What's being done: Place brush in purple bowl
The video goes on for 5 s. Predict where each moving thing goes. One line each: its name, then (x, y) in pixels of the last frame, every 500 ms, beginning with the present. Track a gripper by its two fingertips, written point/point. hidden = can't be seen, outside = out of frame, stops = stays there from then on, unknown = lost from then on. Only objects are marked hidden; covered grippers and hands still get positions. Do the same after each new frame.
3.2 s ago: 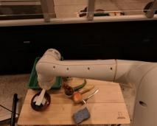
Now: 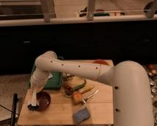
white brush with dark bristles: (34, 100) (35, 100) (37, 101) (38, 102) (38, 103) (38, 104) (40, 105) (42, 105) stops
robot's right gripper: (35, 94)/(33, 94) (35, 95)/(33, 95) (37, 95)/(35, 95) (39, 97)/(37, 97) (40, 98)/(37, 98) (45, 98)/(31, 99) (48, 98)/(28, 99) stops

